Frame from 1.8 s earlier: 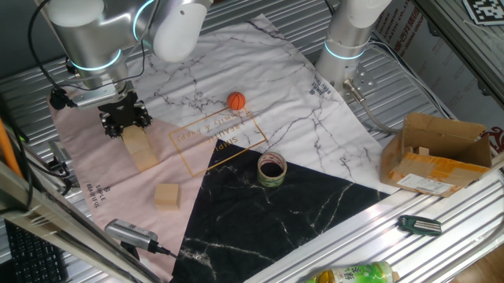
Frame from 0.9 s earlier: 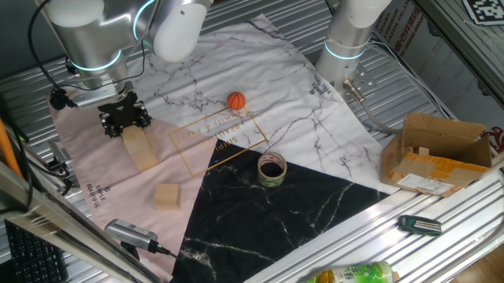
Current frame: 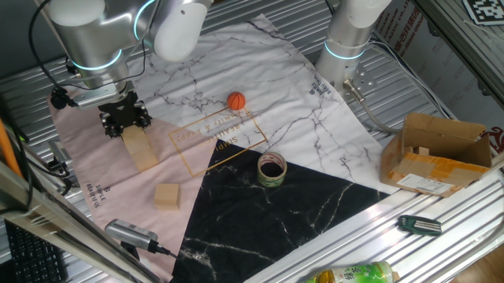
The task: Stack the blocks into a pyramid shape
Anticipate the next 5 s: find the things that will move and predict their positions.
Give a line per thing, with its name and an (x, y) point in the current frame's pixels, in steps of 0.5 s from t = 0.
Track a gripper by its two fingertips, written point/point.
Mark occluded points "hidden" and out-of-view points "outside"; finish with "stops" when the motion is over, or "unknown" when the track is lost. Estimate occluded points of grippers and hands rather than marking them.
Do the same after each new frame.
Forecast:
gripper: (144, 133)/(125, 140) (144, 133)/(125, 140) (144, 133)/(124, 140) (144, 133)/(124, 140) (140, 132)/(119, 139) (142, 138)/(120, 144) (148, 164)/(125, 166) (156, 191)/(131, 192) stops

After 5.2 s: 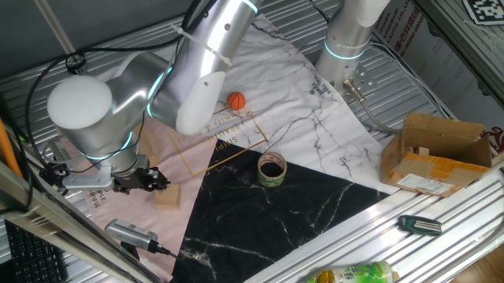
gripper: (160, 190)/(130, 191) (159, 189)/(130, 193) (169, 186)/(140, 188) (176, 193)/(148, 193) (177, 195)/(149, 194) (179, 196)/(151, 196) (180, 196)/(152, 196) (180, 198)/(153, 197) (181, 198)/(155, 197) stops

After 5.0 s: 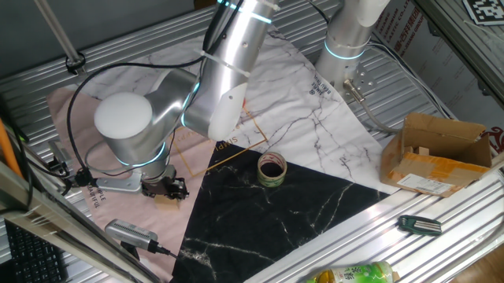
small wooden cube: (167, 197) (163, 188) (161, 174) (156, 162) (153, 153) (149, 150) (146, 149) stops
gripper: (178, 199)/(159, 197) (175, 191)/(155, 187) (172, 175)/(152, 169) (164, 162)/(146, 152) (158, 155)/(143, 142) (154, 149)/(140, 136) (150, 152)/(136, 139) stops

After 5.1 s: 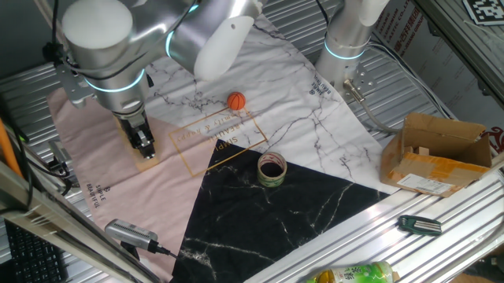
small wooden cube: (144, 152) (141, 150) (135, 145) (128, 141) (127, 141) (129, 141) (129, 141) (128, 141) (128, 139) (129, 130) (129, 122)
gripper: (146, 153)/(136, 136) (141, 151)/(130, 134) (134, 145)/(124, 129) (128, 144)/(118, 128) (128, 144)/(118, 128) (132, 143)/(122, 127) (131, 144)/(121, 127) (131, 143)/(123, 127) (131, 142)/(122, 126) (135, 124)/(127, 109) (132, 126)/(124, 111)

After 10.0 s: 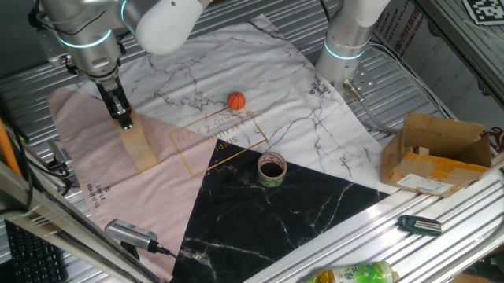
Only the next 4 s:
gripper: (128, 127)/(121, 113) (129, 128)/(121, 113) (130, 130)/(118, 109) (132, 130)/(117, 105) (132, 124)/(117, 99) (140, 121)/(128, 96) (159, 115)/(150, 96) (160, 108)/(157, 103) (165, 103)/(165, 103)

